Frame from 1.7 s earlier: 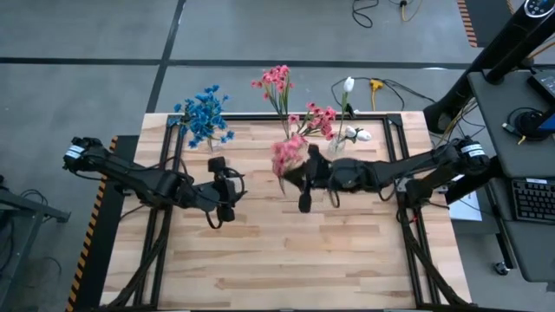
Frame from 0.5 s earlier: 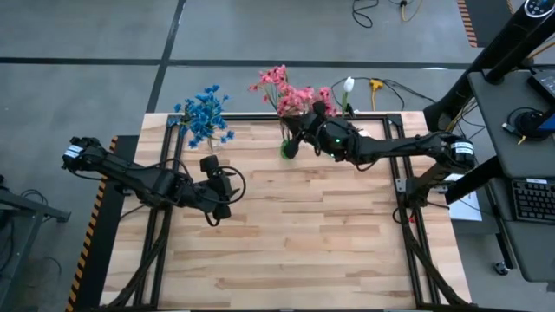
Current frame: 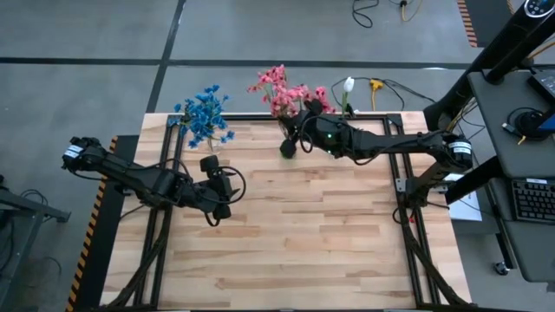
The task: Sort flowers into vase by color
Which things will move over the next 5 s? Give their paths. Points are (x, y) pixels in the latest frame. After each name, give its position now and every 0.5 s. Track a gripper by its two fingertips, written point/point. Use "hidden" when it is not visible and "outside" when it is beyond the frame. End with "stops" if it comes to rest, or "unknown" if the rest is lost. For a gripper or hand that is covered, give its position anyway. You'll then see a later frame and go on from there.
pink flower sprig: (285, 108) (285, 110) (285, 112) (285, 114) (281, 124) (282, 132) (281, 136) stops
robot's left gripper: (236, 174)/(239, 187) (236, 174)/(239, 187) (236, 174)/(239, 187) (249, 174)/(252, 187) (250, 169)/(254, 182) (244, 182)/(246, 196) (242, 195)/(244, 209) (249, 205)/(251, 219) (251, 207)/(252, 221) (250, 198)/(248, 209) (230, 205)/(229, 211)
robot's right gripper: (279, 117)/(279, 117) (279, 120)/(280, 119) (280, 121)/(280, 121) (280, 122)/(283, 118) (281, 129)/(288, 119) (281, 137)/(290, 124) (278, 141)/(286, 127) (279, 140)/(286, 124) (281, 138)/(289, 122) (289, 136)/(297, 120) (293, 148)/(300, 131)

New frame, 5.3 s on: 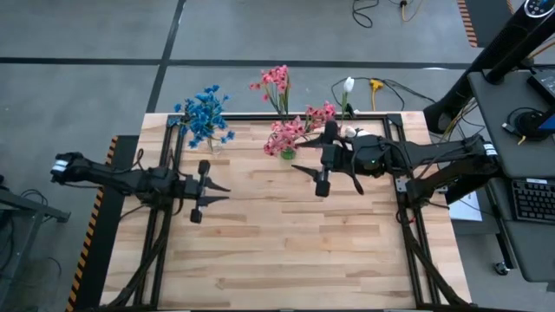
robot's left gripper: (230, 192)/(229, 197) (229, 197)/(229, 197) (229, 199)/(229, 199) (229, 199)/(229, 199) (230, 199)/(230, 199) (230, 175)/(230, 175) (230, 182)/(230, 182) (237, 189)/(237, 189) (246, 189)/(246, 189) (275, 186)/(275, 186) (257, 177)/(257, 177)
robot's right gripper: (293, 163)/(296, 145) (297, 171)/(299, 153) (318, 179)/(319, 161) (336, 176)/(337, 159) (351, 171)/(354, 156) (357, 173)/(358, 158) (360, 175)/(362, 161) (353, 173)/(357, 159) stops

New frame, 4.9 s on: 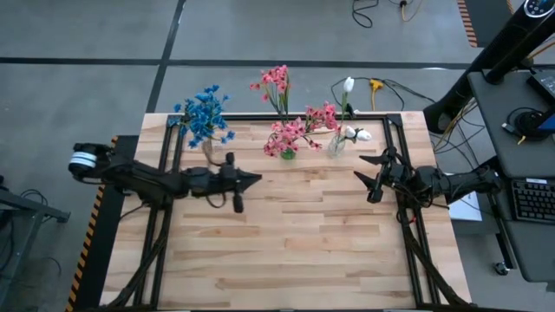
robot's left gripper: (263, 178)/(263, 178) (238, 170)/(238, 170) (219, 184)/(219, 184) (219, 194)/(219, 194) stops

